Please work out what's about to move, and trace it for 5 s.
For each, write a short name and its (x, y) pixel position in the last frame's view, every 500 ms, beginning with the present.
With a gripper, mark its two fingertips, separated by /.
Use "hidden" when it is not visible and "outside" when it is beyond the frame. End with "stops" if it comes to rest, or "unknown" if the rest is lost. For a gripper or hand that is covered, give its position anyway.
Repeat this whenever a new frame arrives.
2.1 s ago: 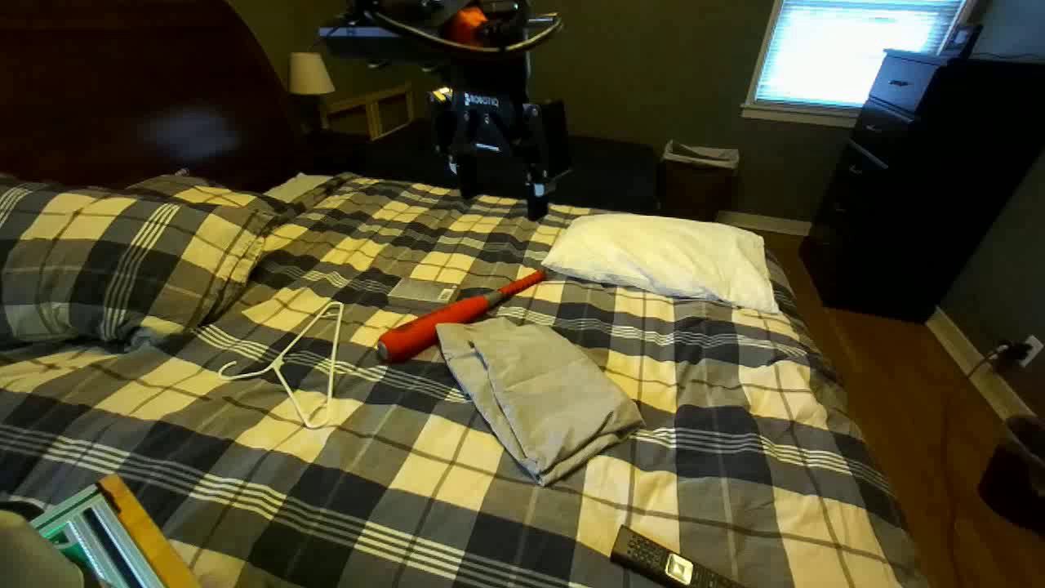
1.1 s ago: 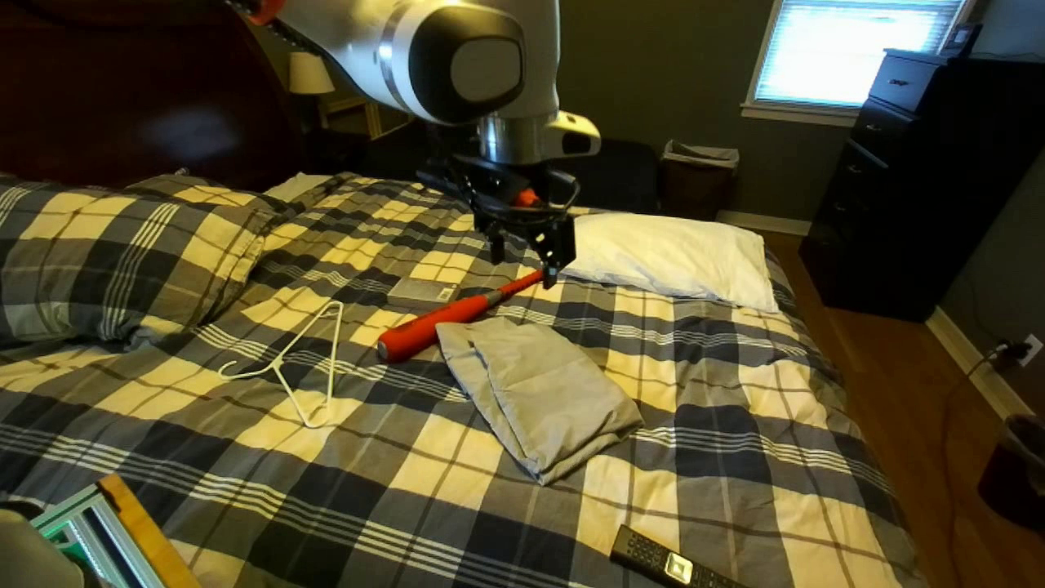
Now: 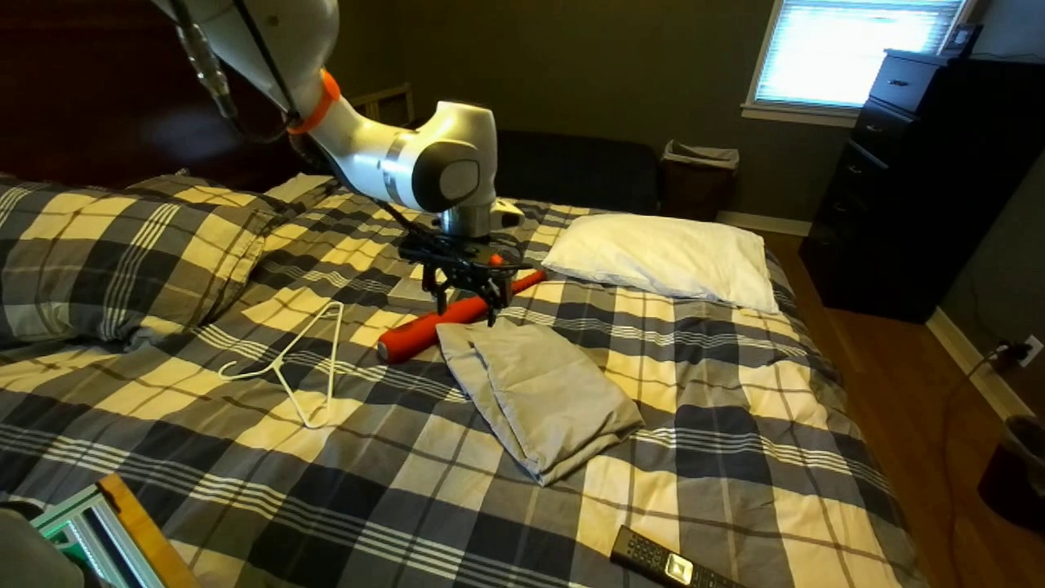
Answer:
gripper: (491, 324)/(446, 315) (467, 335)/(422, 329) (474, 336)/(431, 340) (494, 326)/(455, 337) (496, 327)/(457, 338) (505, 329)/(467, 342) (508, 324)/(471, 337) (512, 332)/(479, 346) (495, 325)/(462, 340) (490, 329)/(473, 337) (487, 338)/(487, 338)

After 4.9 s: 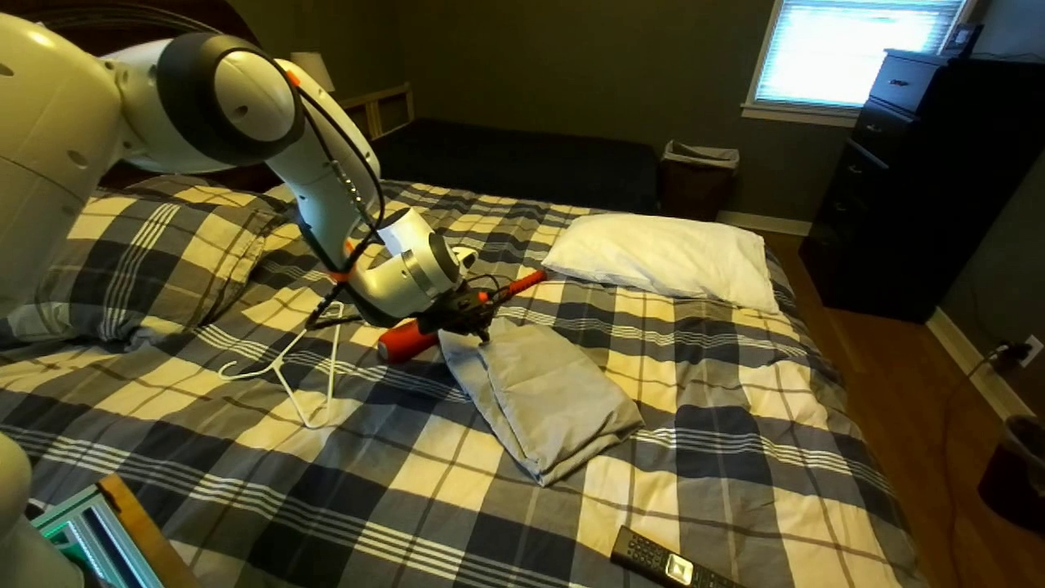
gray cloth: (537, 392) (538, 389) (540, 386) (541, 383) (544, 379) (561, 352) (561, 353) (556, 364) stops
gripper: (487, 337)/(486, 337) (495, 329)/(495, 330) (522, 265)/(522, 266) (556, 257)/(556, 257) (563, 243)/(563, 243) (598, 181)/(598, 181) (609, 175)/(608, 175) (635, 184)/(619, 195) (611, 177)/(583, 200) (593, 208)/(565, 234) (583, 237)/(553, 263)

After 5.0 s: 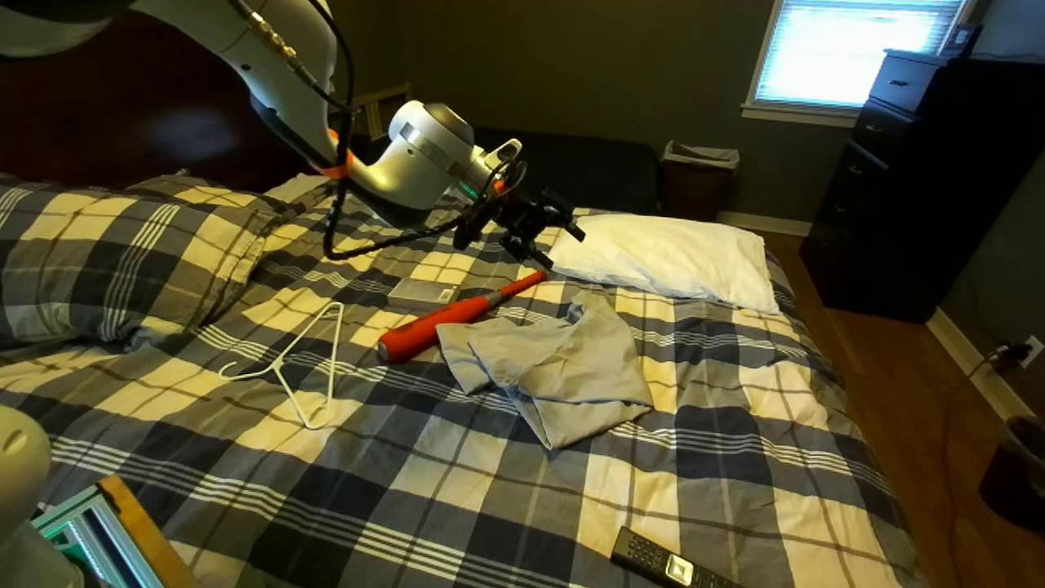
gripper: (583, 237)/(553, 263) (580, 241)/(548, 263) (572, 282)/(534, 286) (551, 359)/(514, 346) (550, 366)/(513, 351) (550, 375)/(515, 360) (542, 379)/(516, 368) (534, 381)/(522, 376) (529, 380)/(529, 380) (530, 372)/(514, 366) (539, 377)/(507, 364)

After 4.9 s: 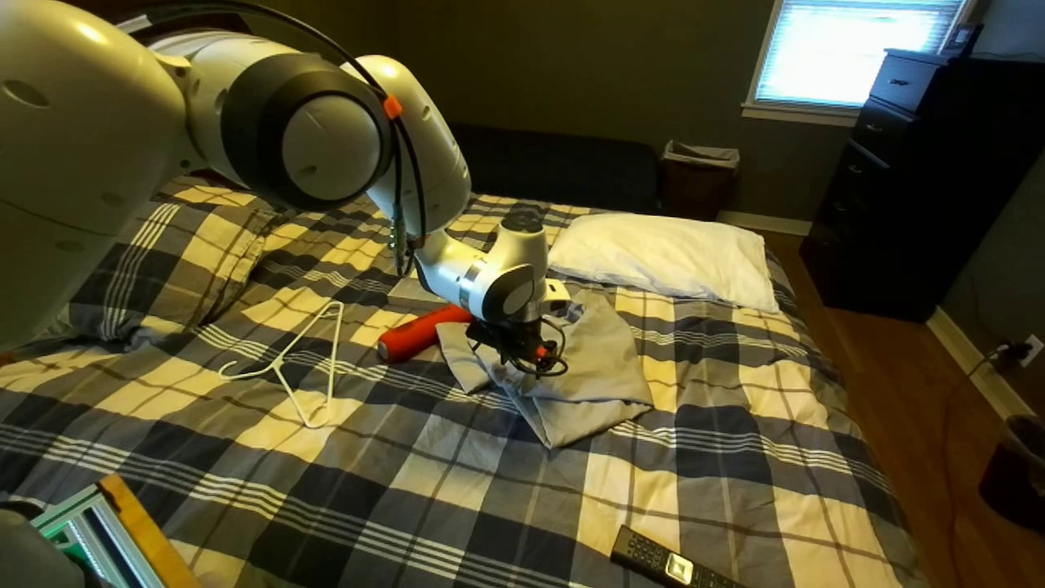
gray cloth: (555, 366) (555, 366) (555, 366) (555, 365) (556, 364) (563, 360) (574, 354) (579, 355) (582, 360) (585, 365) (588, 369)
gripper: (538, 376)/(507, 363) (532, 379)/(517, 372) (527, 372)/(527, 371) (588, 338)/(588, 337) (603, 324)/(602, 323) (628, 293)/(627, 293) (677, 267)/(676, 266) (725, 275)/(724, 275) (753, 303)/(729, 291) (687, 305)/(651, 283) (660, 370)/(625, 346)

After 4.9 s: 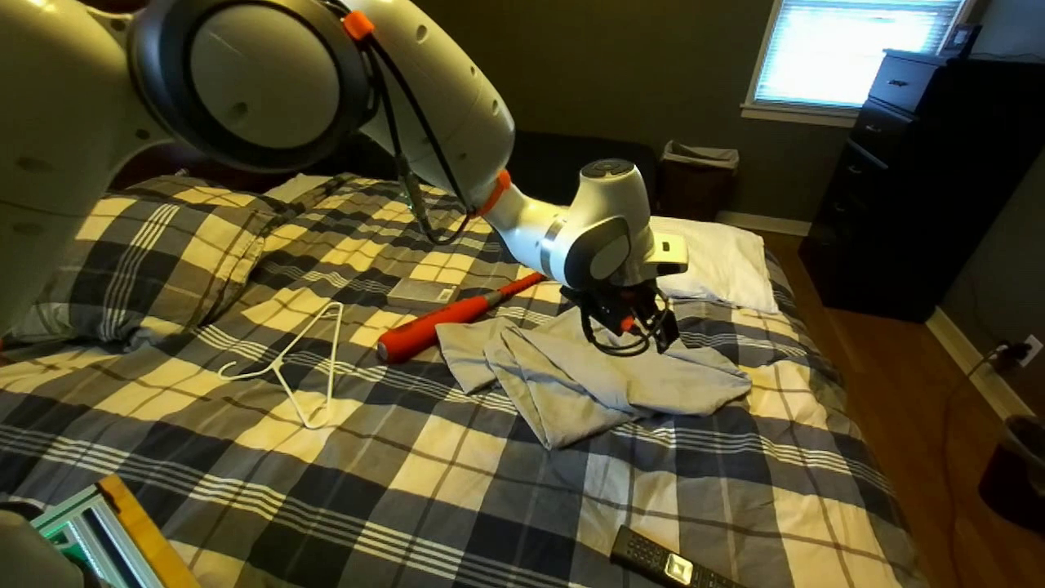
gripper: (663, 347)/(629, 325) (601, 388)/(569, 360) (581, 382)/(552, 352) (572, 399)/(550, 364) (600, 400)/(582, 364) (594, 396)/(579, 365) (595, 398)/(583, 372) (593, 384)/(591, 381) (593, 377)/(592, 376) (588, 370)/(581, 348) (590, 409)/(577, 368)

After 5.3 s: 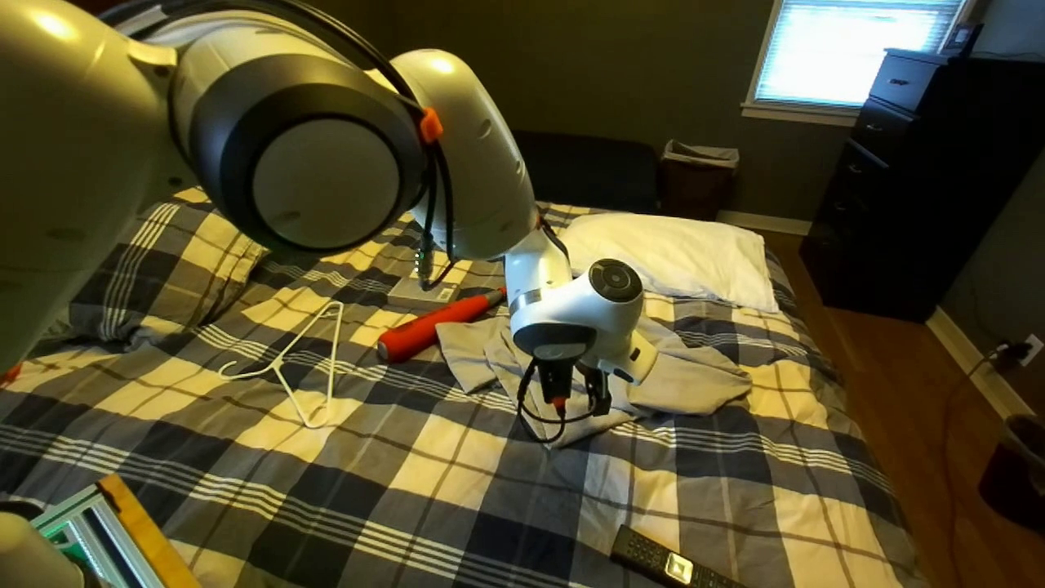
gray cloth: (588, 369) (588, 369) (588, 369) (588, 369) (588, 369) (587, 370) (587, 371) (586, 372) (586, 372) (592, 379) (607, 397)
gripper: (593, 408)/(581, 366) (592, 409)/(588, 372) (596, 398)/(595, 383) (592, 404)/(591, 376) (597, 399)/(597, 385) (600, 381)/(600, 381) (604, 377)/(604, 376) (601, 398)/(599, 394) (599, 401)/(599, 401) (675, 412)/(675, 412) (720, 427)/(720, 426)

